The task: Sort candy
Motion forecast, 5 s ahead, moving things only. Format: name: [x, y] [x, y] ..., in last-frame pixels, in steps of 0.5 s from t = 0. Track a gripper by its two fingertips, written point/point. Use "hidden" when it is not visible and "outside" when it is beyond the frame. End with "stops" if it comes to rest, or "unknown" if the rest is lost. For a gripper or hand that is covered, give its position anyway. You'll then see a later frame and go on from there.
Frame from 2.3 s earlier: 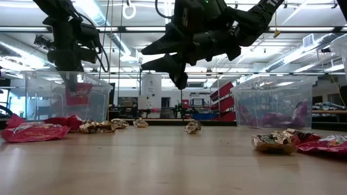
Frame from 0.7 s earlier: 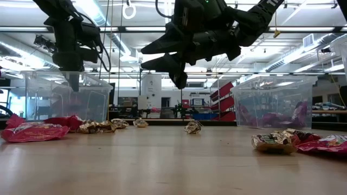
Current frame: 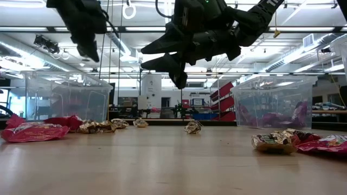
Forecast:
robot's left gripper: [97, 62]/[97, 60] [88, 36]/[85, 32] [76, 33]/[73, 29] [47, 37]/[40, 33] [8, 86]/[2, 84] [20, 103]/[17, 102] [21, 104]/[22, 103] [20, 105]/[21, 104] [22, 105]/[24, 104] [21, 112]/[22, 112] [21, 117]/[23, 117]

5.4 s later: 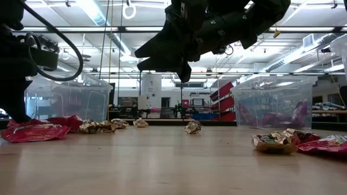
red Skittles packet: [28, 127] [30, 128] [31, 128] [33, 126] [41, 112] [73, 87] [114, 52] [127, 36] [132, 29] [131, 28] [132, 37]
red Skittles packet: [65, 123] [65, 123] [66, 123] [70, 123] [81, 120] [80, 124] stops
gold-wrapped candy: [90, 127] [90, 127] [91, 127] [95, 127] [100, 128] stops
robot's left gripper: [20, 121]/[22, 122] [24, 123]/[25, 125] [27, 123]/[28, 124] [28, 122]/[28, 122] [46, 95]/[46, 95] [74, 68]/[74, 68] [108, 34]/[108, 34] [119, 20]/[119, 20] [123, 13]/[123, 13] [121, 16]/[121, 15] [109, 26]/[107, 25]
robot's right gripper: [137, 54]/[140, 64] [137, 54]/[140, 64] [137, 55]/[140, 64] [137, 55]/[140, 64] [138, 60]/[141, 67] [139, 51]/[144, 56] [136, 41]/[143, 48] [131, 28]/[140, 40] [132, 29]/[136, 36] [133, 31]/[134, 33] [134, 38]/[135, 40]

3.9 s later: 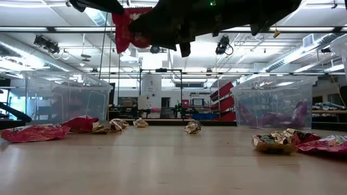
red Skittles packet: [132, 29] [131, 28] [131, 34] [133, 45] [134, 48] [135, 51] [136, 53] [136, 55] [133, 60] [115, 38] [92, 45]
robot's left gripper: [123, 13]/[123, 13] [122, 14]/[122, 14] [112, 26]/[109, 25] [112, 20]/[107, 15] [131, 25]/[127, 20] [134, 35]/[132, 32] [137, 52]/[135, 51] [137, 55]/[134, 53] [131, 57]/[130, 57] [115, 35]/[115, 35] [88, 42]/[88, 42]
robot's right gripper: [131, 28]/[137, 37] [133, 32]/[134, 33] [134, 35]/[135, 36] [137, 50]/[138, 51] [138, 51]/[138, 52] [138, 53]/[139, 54] [138, 54]/[139, 55] [139, 55]/[140, 57] [149, 78]/[155, 84] [157, 89]/[163, 96] [156, 88]/[162, 95]

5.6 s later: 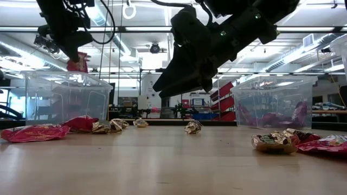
red Skittles packet: [78, 64] [62, 80] [53, 92] [44, 114] [44, 115] [44, 115] [44, 115] [44, 115] [44, 115] [44, 116] hidden
robot's left gripper: [75, 61]/[76, 62] [59, 78]/[60, 78] [55, 82]/[56, 83] [55, 82]/[57, 84] [75, 65]/[77, 67] [97, 51]/[96, 49] [70, 65]/[67, 62] [48, 89]/[44, 86] [64, 109]/[60, 109] [67, 120]/[64, 120] [69, 128]/[61, 129]

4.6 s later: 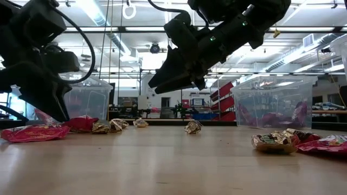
red Skittles packet: [80, 124] [81, 124] [82, 123] [85, 120] [91, 107] [114, 56] [117, 35] [100, 30] [92, 37] [89, 55] [89, 71]
robot's left gripper: [67, 121]/[63, 121] [69, 130]/[61, 131] [67, 133]/[62, 133] [65, 133]/[64, 133] [77, 119]/[77, 118] [103, 68]/[103, 68] [106, 43]/[106, 43] [90, 32]/[90, 32] [82, 41]/[82, 41] [79, 56]/[79, 56] [78, 72]/[78, 72]

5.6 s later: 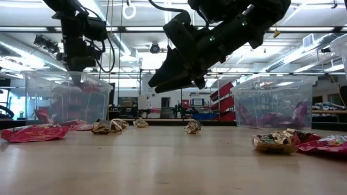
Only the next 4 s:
red Skittles packet: [89, 87] [89, 88] [73, 113] [69, 118] stops
robot's left gripper: [77, 85]/[77, 85] [80, 85]/[80, 85] [82, 85]/[82, 85] [82, 85]/[83, 85] [104, 59]/[104, 59] [113, 12]/[113, 11] [83, 16]/[82, 15] [25, 62]/[22, 61] [32, 84]/[30, 83]

